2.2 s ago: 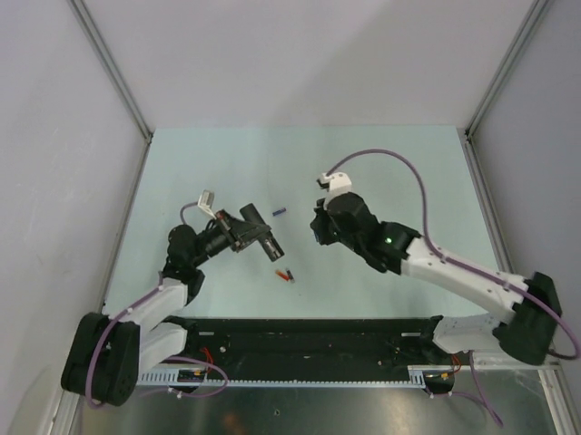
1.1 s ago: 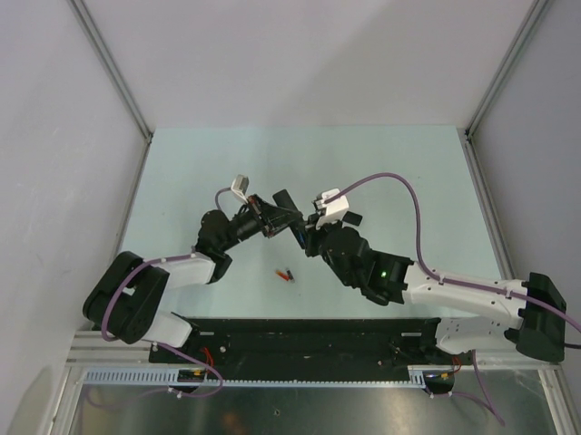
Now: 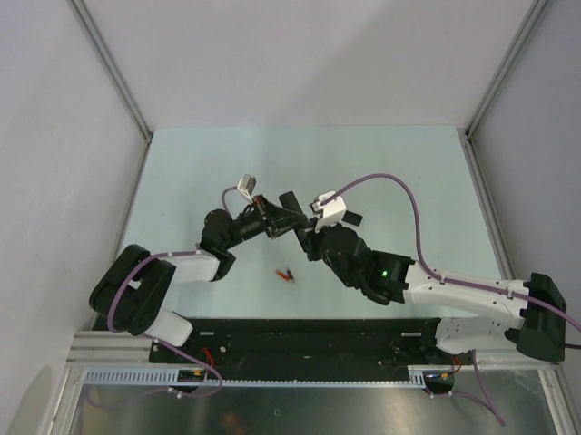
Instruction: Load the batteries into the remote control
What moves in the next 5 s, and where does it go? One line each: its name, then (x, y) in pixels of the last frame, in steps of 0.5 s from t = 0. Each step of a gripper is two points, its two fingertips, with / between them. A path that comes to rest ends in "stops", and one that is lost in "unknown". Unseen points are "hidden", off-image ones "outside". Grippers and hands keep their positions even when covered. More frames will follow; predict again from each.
robot's right gripper: (302, 230)/(302, 230) (300, 230)/(300, 230) (298, 231)/(298, 231) (297, 234)/(297, 234) (296, 235)/(298, 234) (293, 232)/(299, 230) (289, 234)/(303, 230) (291, 235)/(308, 230) (314, 213)/(335, 210) (303, 236)/(316, 235) (296, 237)/(305, 237)

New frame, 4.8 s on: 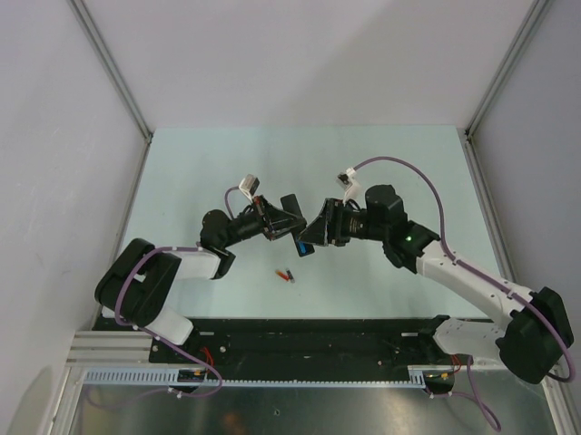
black remote control: (298, 225) (298, 226) (297, 226) (288, 224) (270, 231) (256, 239) stops
blue battery: (302, 245) (302, 246) (301, 245) (293, 243) (276, 250) (263, 259) (262, 261) stops
robot's left gripper: (306, 220)/(305, 219) (306, 220)/(306, 220) (306, 221)/(306, 220) (304, 219)/(303, 218) (274, 224)/(274, 224) (263, 234)/(263, 234) stops
robot's right gripper: (297, 237)/(307, 237) (296, 238)/(302, 238) (296, 239)/(299, 240) (302, 230)/(313, 231) (312, 240)/(328, 239) (295, 237)/(312, 234) (275, 214)/(295, 210) stops

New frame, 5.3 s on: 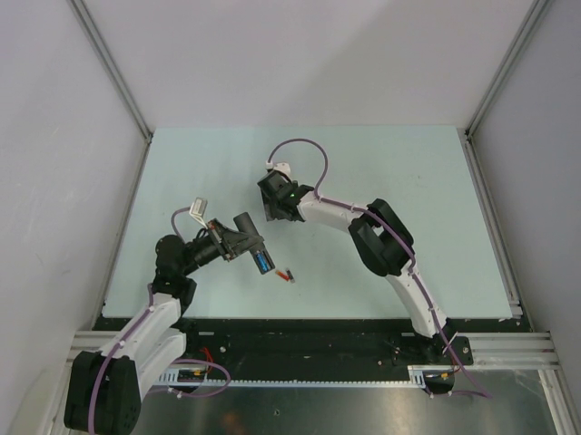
black remote control: (254, 243) (254, 243) (255, 245) (255, 249) (255, 252) (255, 254) (255, 255) (255, 257) stops
blue battery: (261, 262) (261, 262) (261, 264) (261, 269) (261, 272) (261, 273) (261, 275) (261, 276) (261, 278) stops
robot's left gripper: (262, 237)/(262, 237) (261, 237)/(262, 237) (262, 239)/(262, 238) (263, 243)/(263, 243) (263, 248)/(263, 248) (263, 248)/(263, 248) (263, 250)/(263, 250) (263, 251)/(263, 251) stops
robot's right gripper: (274, 214)/(291, 210) (277, 213)/(289, 210) (309, 227)/(319, 221) (322, 248)/(328, 237) (316, 253)/(321, 243) (311, 249)/(319, 235) (315, 224)/(333, 217) (308, 231)/(324, 237) (316, 244)/(328, 249) (314, 249)/(323, 252) (317, 251)/(317, 251)

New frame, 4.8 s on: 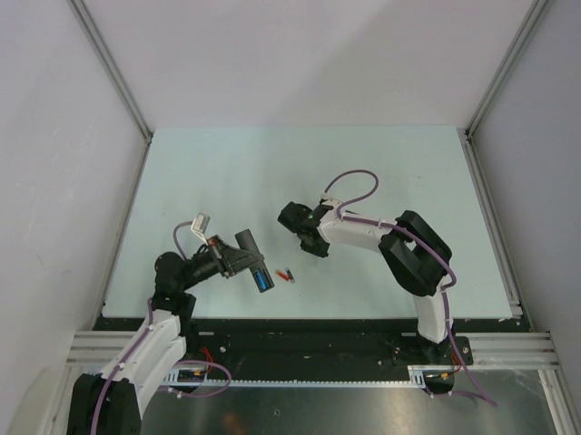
black remote control: (255, 261) (259, 258) (271, 250) (287, 244) (293, 240) stops
blue battery: (261, 280) (265, 278) (277, 270) (293, 263) (299, 259) stops
blue and purple battery: hidden hidden (322, 254) (315, 258) (307, 258) stops
robot's left gripper: (262, 255)/(263, 255) (262, 255)/(262, 255) (274, 246)/(274, 246) (299, 236)/(299, 235) stops
robot's right gripper: (315, 250)/(320, 252) (326, 253)/(326, 253) (329, 244)/(329, 244) (322, 264)/(322, 264) (312, 267)/(312, 267) (309, 263)/(309, 263) (310, 259)/(310, 259) (311, 256)/(311, 256) (312, 256)/(312, 256) (313, 260)/(313, 260) (313, 263)/(313, 263)

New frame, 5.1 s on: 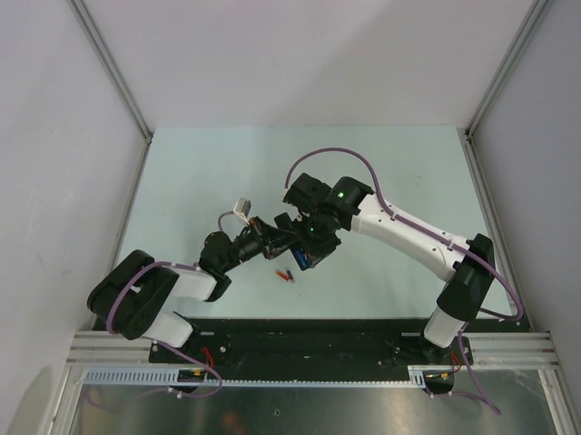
robot's right gripper: (313, 263)/(313, 263) (312, 262)/(312, 262) (312, 261)/(312, 261) (313, 260)/(313, 260) (315, 259)/(315, 259) (313, 259)/(319, 256) (313, 259)/(321, 254) (311, 259)/(321, 253) stops

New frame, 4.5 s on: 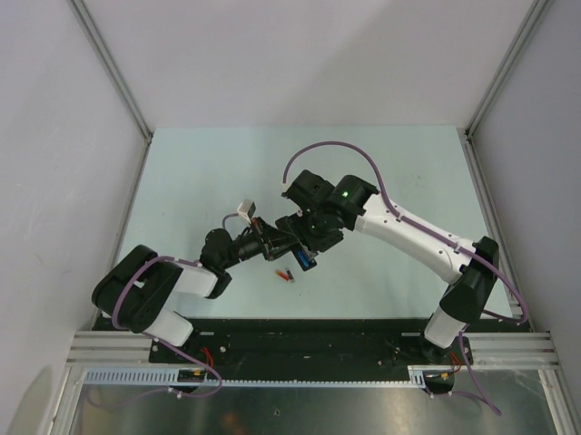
robot's right gripper: (310, 256)/(322, 249) (309, 256)/(321, 249) (308, 256)/(322, 248) (305, 256)/(322, 246) (307, 255)/(323, 245) (305, 269)/(317, 255) (307, 264)/(316, 252) (304, 268)/(312, 254) (303, 270)/(311, 258) (303, 267)/(310, 257) (300, 266)/(305, 258)

